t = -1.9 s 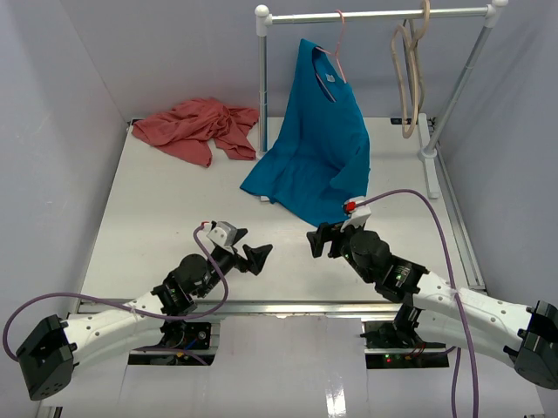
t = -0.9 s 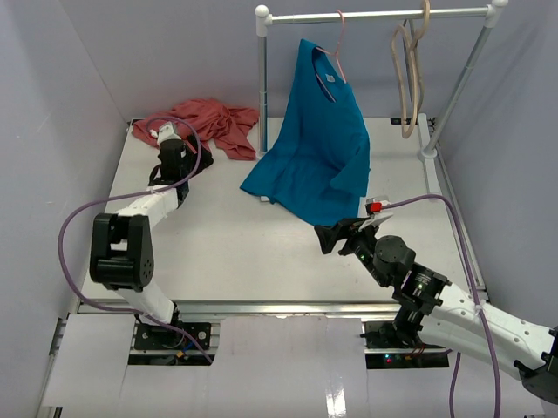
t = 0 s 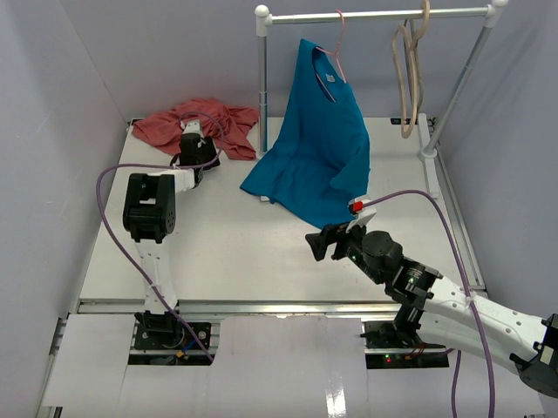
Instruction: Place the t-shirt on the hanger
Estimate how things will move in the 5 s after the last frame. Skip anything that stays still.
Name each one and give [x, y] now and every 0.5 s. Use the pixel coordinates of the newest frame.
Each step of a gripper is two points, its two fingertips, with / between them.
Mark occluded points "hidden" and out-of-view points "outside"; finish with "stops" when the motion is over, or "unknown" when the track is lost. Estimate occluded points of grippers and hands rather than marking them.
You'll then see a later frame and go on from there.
red t-shirt: [199, 129] [198, 132] [223, 227] [237, 259] [245, 257] [244, 257] [242, 256] [241, 238] [240, 216] [240, 213] [240, 218]
robot's left gripper: [199, 159]/[214, 156] [202, 165]/[202, 165] [221, 170]/[221, 170] [288, 210]/[288, 210] [310, 196]/[326, 204] [225, 200]/[244, 197] [212, 233]/[227, 228] [228, 234]/[228, 234] [220, 159]/[220, 159] [217, 194]/[233, 190] [237, 223]/[252, 224]
robot's right gripper: [307, 235]/[332, 226] [304, 236]/[329, 226] [308, 232]/[333, 223] [312, 229]/[338, 220] [322, 225]/[348, 219] [282, 247]/[303, 234] [260, 284]/[280, 270] [281, 263]/[281, 263] [314, 217]/[314, 217] [317, 250]/[331, 246] [310, 235]/[328, 232]

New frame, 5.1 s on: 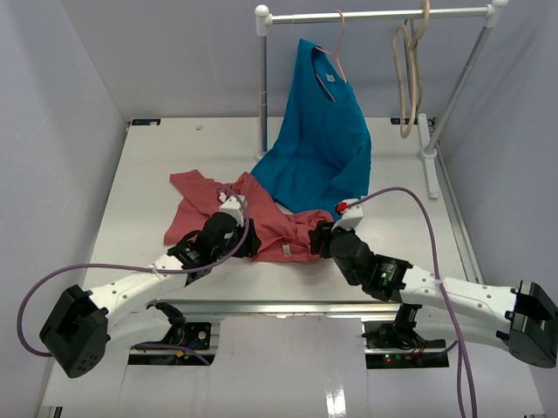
robot's left gripper: [244, 239]/[259, 242] [248, 250]/[263, 254] [246, 251]/[262, 257] [245, 248]/[252, 251] [244, 244]/[253, 246] [254, 241]/[254, 241] [262, 237]/[262, 237] [257, 242]/[257, 242] stops
robot's right gripper: [310, 231]/[326, 229] [313, 261]/[325, 258] [313, 256]/[326, 253] [315, 256]/[329, 253] [315, 257]/[329, 254] [314, 247]/[328, 244] [347, 166]/[366, 166] [394, 109]/[416, 111] [410, 109]/[432, 112] [407, 114]/[426, 117] [398, 114]/[415, 117]

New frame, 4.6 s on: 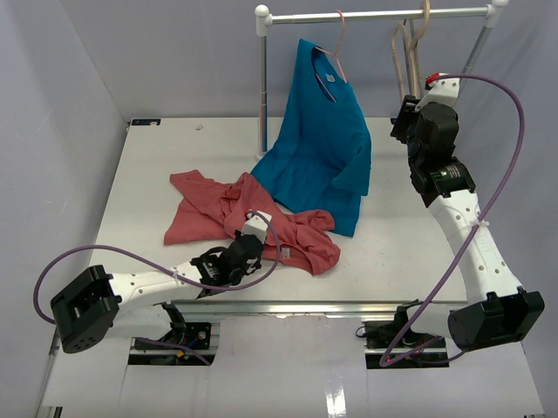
beige plastic hanger: [409, 66] [408, 65] [407, 64] [404, 64] [408, 64] [408, 82] [403, 96] [398, 94] [364, 132] [325, 198] [321, 215]
robot's left gripper: [258, 243]/[258, 243] [258, 243]/[258, 243] [258, 243]/[258, 243] [258, 243]/[258, 243] [259, 245]/[259, 245] [260, 244]/[260, 244] [266, 235]/[266, 235] [270, 229]/[270, 229] [265, 214]/[265, 214] [250, 204]/[250, 204] [253, 193]/[253, 193]
robot's right gripper: [402, 115]/[421, 118] [398, 110]/[415, 112] [396, 104]/[407, 106] [402, 99]/[403, 99] [409, 97]/[410, 97] [416, 125]/[417, 125] [414, 140]/[415, 140] [434, 129]/[435, 129] [376, 192]/[377, 191] [364, 227]/[364, 227] [360, 249]/[360, 248]

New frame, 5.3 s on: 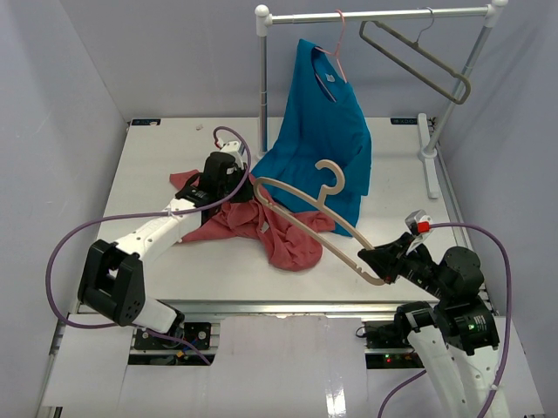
red t-shirt: [251, 219] [249, 217] [247, 213] [247, 213] [244, 209] [242, 208] [242, 210] [239, 210] [240, 209] [242, 219] [242, 224]
beige plastic hanger: [317, 220] [316, 219] [315, 219] [306, 206] [290, 192] [277, 190] [273, 198] [278, 199] [284, 202] [282, 214] [281, 222]
robot's left gripper: [253, 190]/[253, 190] [252, 186]/[252, 186] [252, 175]/[252, 175] [258, 176]/[258, 176] [266, 157]/[266, 157] [272, 160]/[272, 160] [267, 163]/[276, 168] [260, 158]/[276, 168] [222, 133]/[242, 149] [252, 169]/[257, 196] [255, 191]/[256, 214]
robot's right gripper: [359, 251]/[359, 250] [357, 252]/[358, 251] [355, 252]/[355, 252] [345, 238]/[346, 237] [332, 220]/[332, 219] [314, 209]/[314, 208] [311, 217]/[311, 216] [313, 219]/[313, 218] [317, 224]/[317, 223] [317, 237]/[317, 236] [318, 242]/[318, 241]

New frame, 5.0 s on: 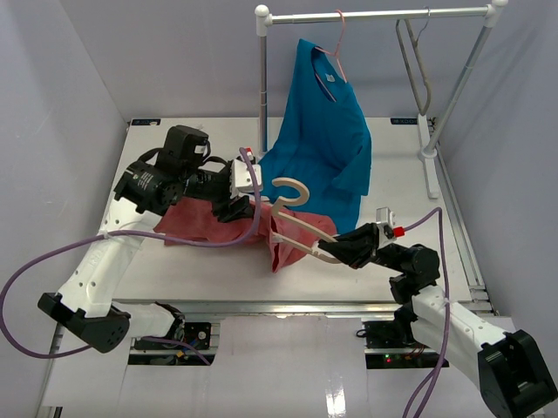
red t-shirt: [242, 224] [245, 225] [241, 228] [228, 230] [226, 229] [229, 229] [230, 229] [228, 228] [230, 228] [237, 231] [251, 242]
beige plastic hanger: [281, 222] [281, 226] [271, 220] [252, 198] [243, 190] [242, 188] [242, 189] [252, 204] [262, 210] [271, 221] [279, 243]
robot's left gripper: [255, 193]/[256, 215] [255, 206]/[255, 222] [239, 209]/[244, 224] [223, 194]/[235, 201] [216, 194]/[229, 199] [216, 195]/[228, 200] [216, 197]/[228, 201] [220, 206]/[231, 214] [227, 216]/[237, 226] [241, 213]/[250, 223] [261, 232]/[266, 241]
robot's right gripper: [318, 242]/[319, 241] [317, 243]/[318, 237] [329, 186]/[342, 176] [297, 208]/[307, 201] [267, 231]/[275, 227] [252, 235]/[260, 231] [254, 234]/[254, 234] [303, 211]/[303, 211] [333, 198]/[333, 198] [310, 193]/[310, 193] [289, 225]/[299, 214]

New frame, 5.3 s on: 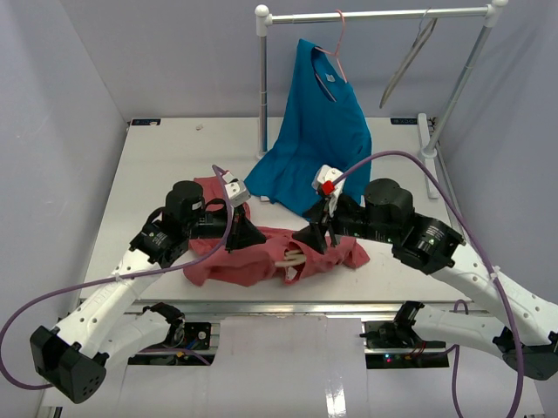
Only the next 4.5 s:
red t-shirt: [260, 248] [266, 258] [267, 259] [267, 259] [267, 259] [267, 259] [267, 259] [266, 256] [270, 232] [274, 215]
beige plastic hanger: [284, 256] [284, 280] [283, 286] [282, 286] [281, 286] [281, 286] [281, 286] [278, 278] [287, 246] [294, 225]
robot's left gripper: [266, 239]/[266, 239] [264, 229]/[264, 229] [253, 235]/[253, 235] [252, 232]/[252, 232] [252, 232]/[252, 232] [252, 232]/[252, 232] [252, 232]/[252, 232] [250, 229]/[259, 235] [243, 204]/[252, 221] [223, 200]/[234, 214]
robot's right gripper: [292, 234]/[301, 214] [302, 240]/[312, 224] [305, 295]/[312, 287] [301, 309]/[314, 298] [292, 308]/[305, 299] [287, 304]/[301, 295] [289, 313]/[301, 305] [290, 305]/[294, 302] [291, 240]/[295, 238] [310, 246]/[314, 243]

